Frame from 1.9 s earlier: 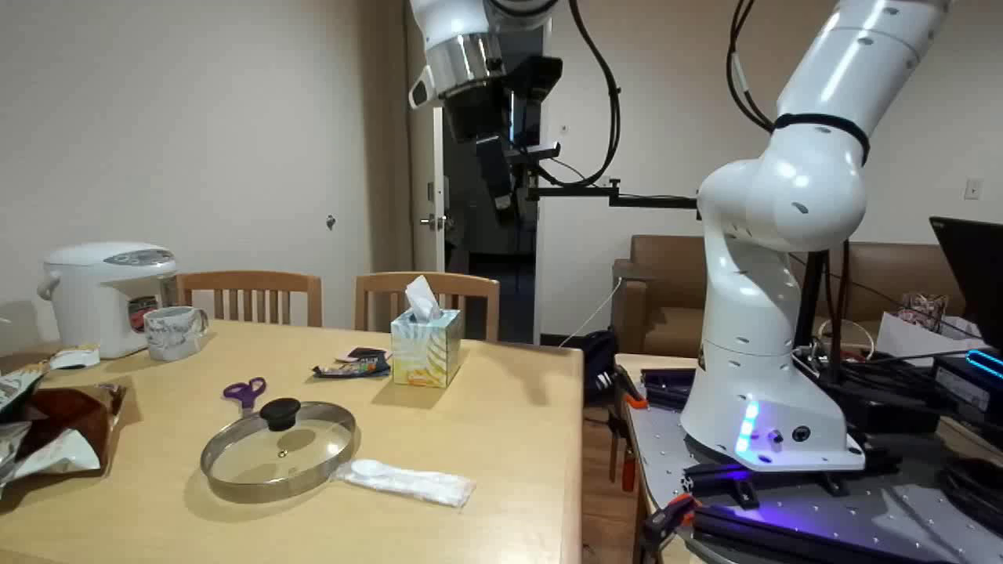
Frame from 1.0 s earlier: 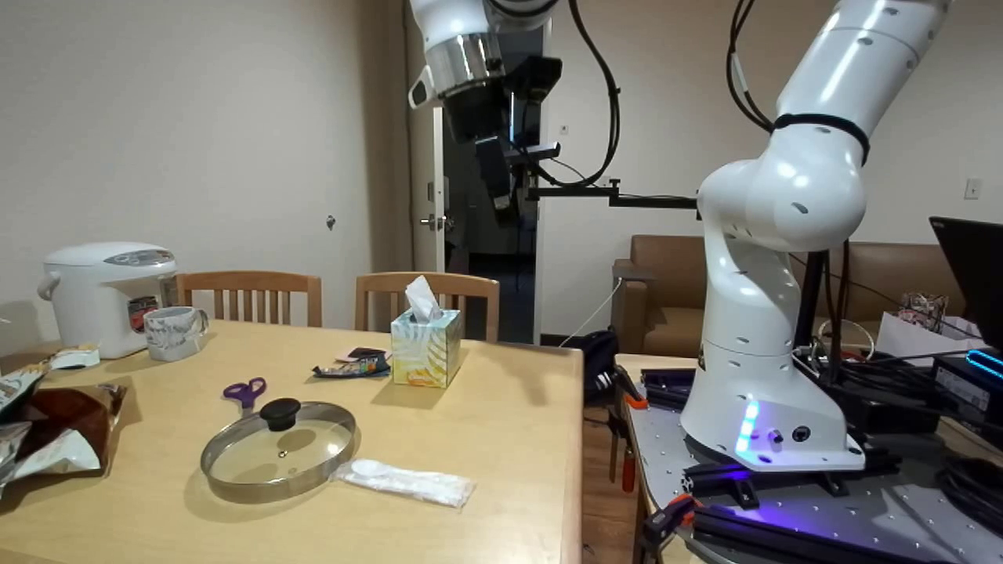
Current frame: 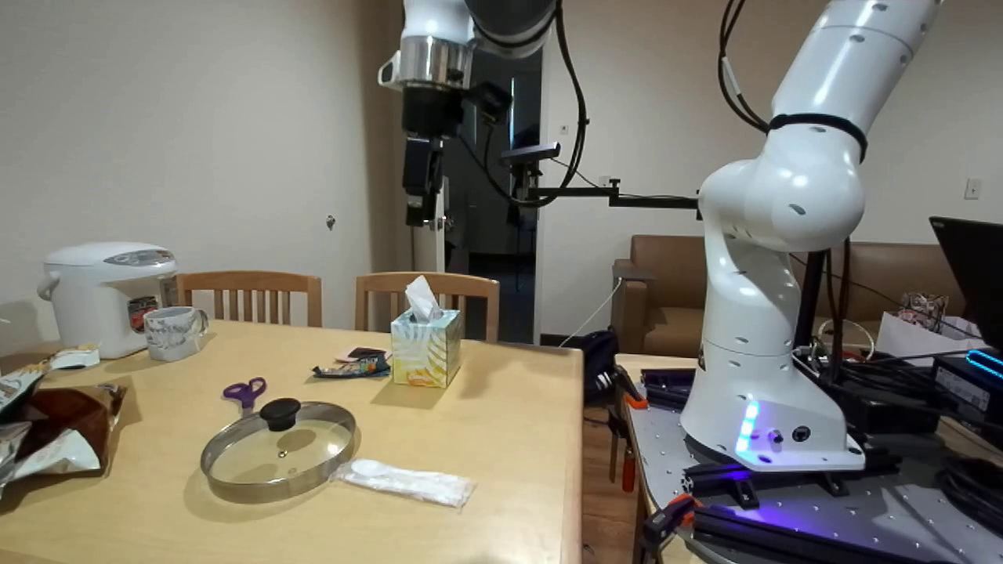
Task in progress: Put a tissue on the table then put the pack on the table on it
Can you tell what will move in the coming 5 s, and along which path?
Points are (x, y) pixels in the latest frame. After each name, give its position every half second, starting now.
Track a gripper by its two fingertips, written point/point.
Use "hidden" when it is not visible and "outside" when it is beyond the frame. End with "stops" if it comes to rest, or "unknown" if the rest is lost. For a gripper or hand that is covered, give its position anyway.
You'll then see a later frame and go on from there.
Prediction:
gripper: (427, 220)/(414, 227) (412, 233)/(399, 246) (391, 236)/(378, 252) (370, 234)/(356, 253) (374, 235)/(354, 251) (378, 246)/(355, 260) (362, 233)/(341, 250) (370, 273)/(349, 290) (358, 308)/(343, 327) (335, 325)/(330, 345) (329, 328)/(324, 348)

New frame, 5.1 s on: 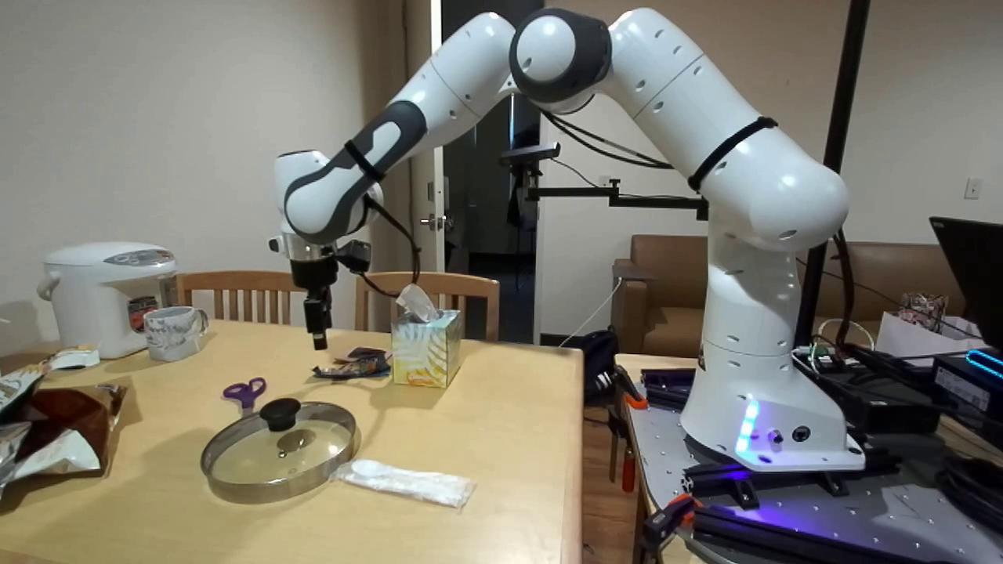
gripper: (328, 328)/(322, 348) (327, 330)/(319, 350) (332, 336)/(320, 355) (335, 340)/(321, 358) (336, 340)/(321, 358) (338, 326)/(323, 342) (365, 269)/(351, 282) (400, 283)/(381, 295) (427, 301)/(405, 312) (429, 294)/(405, 304) (412, 285)/(388, 294)

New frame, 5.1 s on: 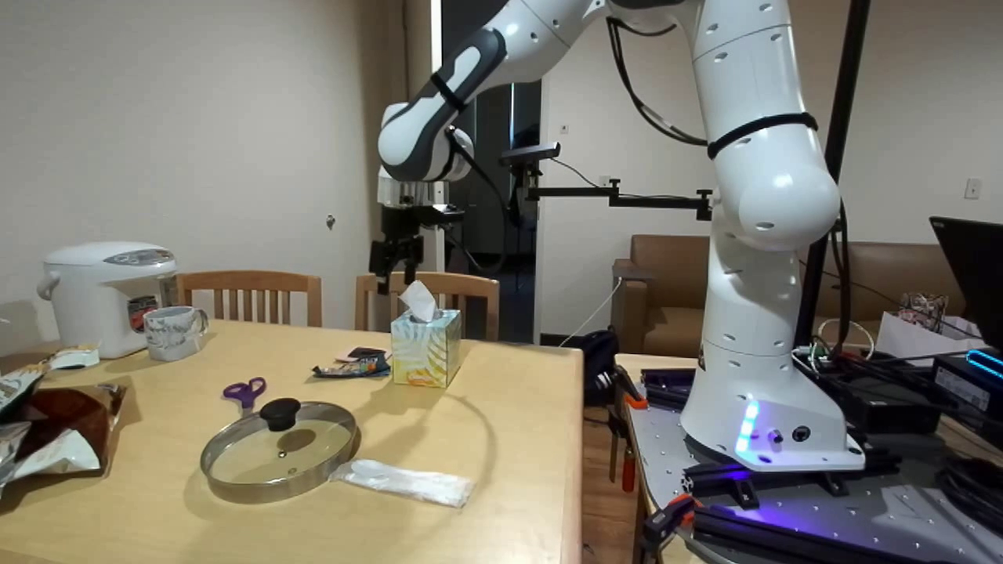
white tissue: (418, 301) (420, 301) (421, 302) (419, 305) (414, 305) (406, 293) (402, 279) (407, 267) (418, 254) (423, 248) (422, 270)
gripper: (409, 285)/(385, 295) (418, 294)/(393, 304) (427, 302)/(406, 311) (422, 309)/(413, 313) (416, 309)/(416, 309) (403, 286)/(403, 286) (397, 260)/(396, 260) (403, 239)/(402, 239) (414, 220)/(414, 220) (418, 210)/(418, 210) (416, 227)/(416, 227)

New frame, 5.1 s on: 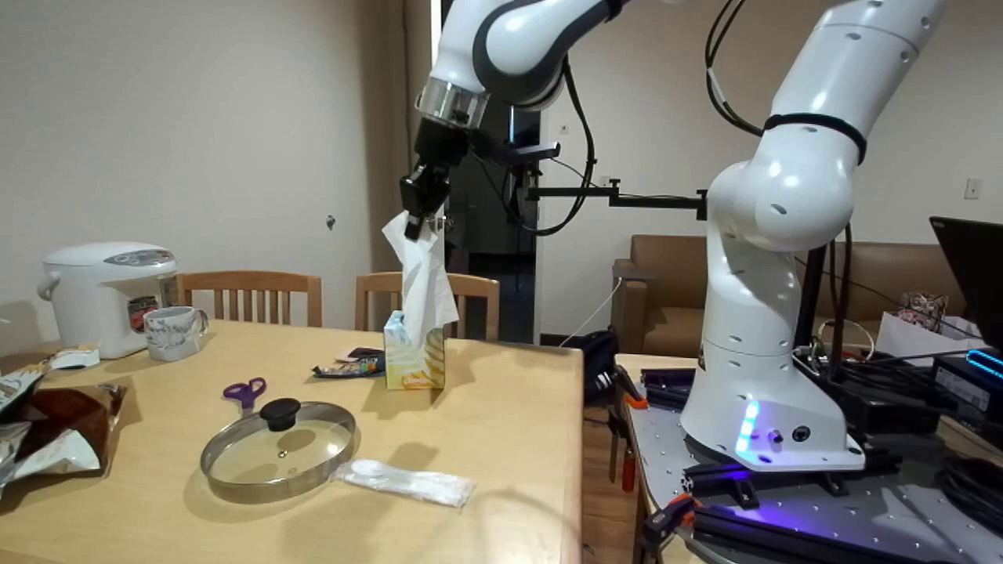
white tissue: (422, 277) (408, 313) (394, 349) (403, 374) (415, 398) (418, 406) (414, 414) (408, 415) (407, 399) (405, 383) (411, 402)
gripper: (412, 238)/(411, 238) (394, 285)/(394, 285) (383, 319)/(383, 319) (376, 325)/(376, 325) (417, 369)/(417, 370) (435, 381)/(428, 392) (433, 374)/(417, 395) (432, 367)/(409, 388) (429, 324)/(405, 341) (427, 316)/(402, 331) (430, 328)/(402, 339)

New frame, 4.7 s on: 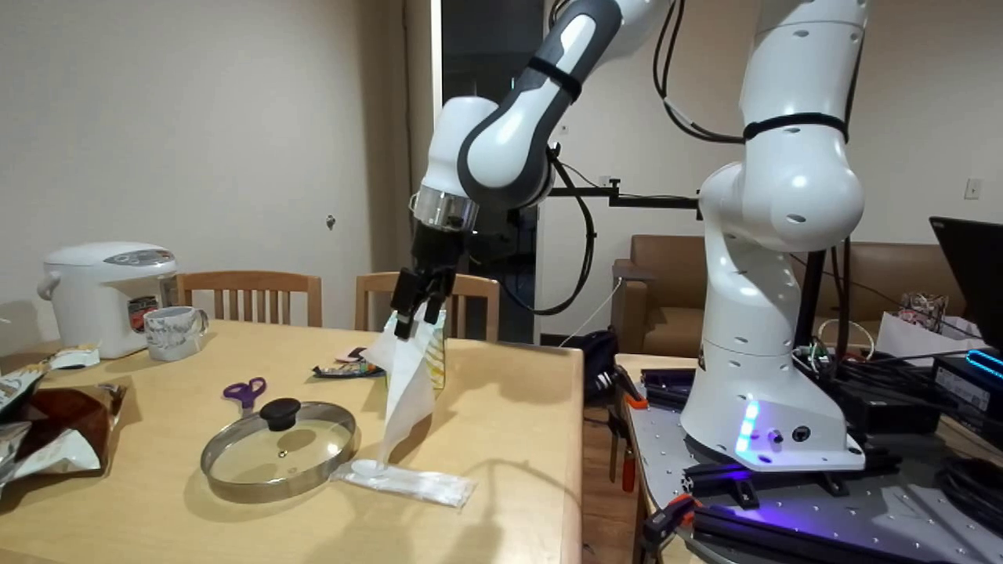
white tissue: (404, 376) (417, 422) (425, 427) (428, 428) (429, 428) (446, 429) (461, 448) stops
gripper: (429, 323)/(402, 337) (434, 335)/(407, 345) (443, 344)/(418, 355) (423, 330)/(401, 342) (371, 302)/(351, 311) (347, 322)/(327, 332) (366, 351)/(351, 369) (366, 357)/(348, 376) (367, 413)/(342, 436) (400, 439)/(379, 469) (393, 445)/(371, 477)

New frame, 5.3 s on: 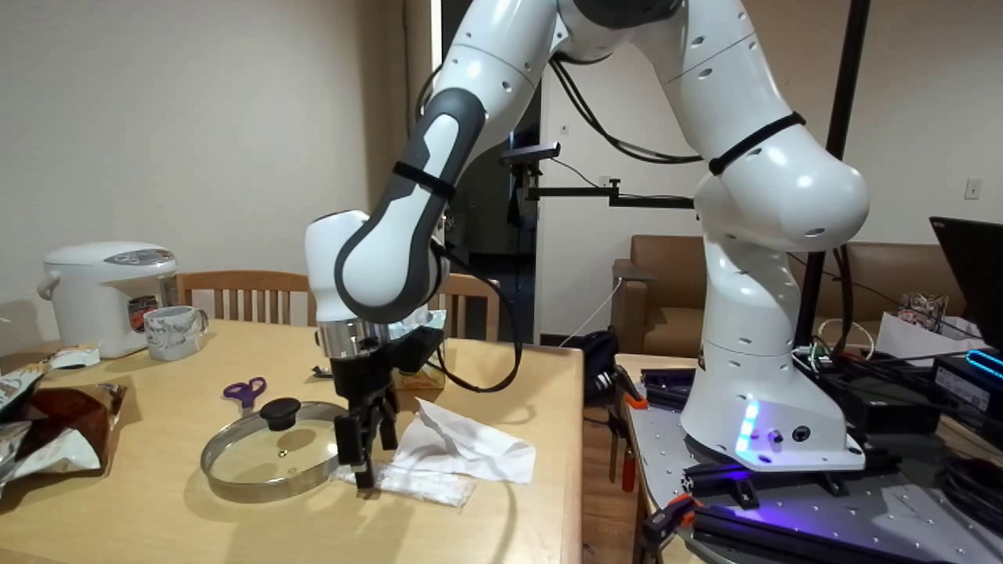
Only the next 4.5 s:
white tissue: (461, 448) (461, 448) (461, 448) (456, 447) (445, 445) (439, 445) (439, 440) (443, 436) (446, 429) (447, 423)
white plastic cutlery pack: (404, 483) (404, 483) (404, 483) (403, 482) (398, 475) (391, 463) (387, 436) (393, 415) (404, 396) (417, 381)
gripper: (391, 450)/(368, 485) (396, 452)/(375, 489) (395, 455)/(373, 493) (390, 467)/(376, 493) (382, 477)/(376, 488) (374, 468)/(368, 477) (372, 439)/(367, 446) (376, 418)/(371, 425) (387, 401)/(381, 406) (398, 379)/(392, 384)

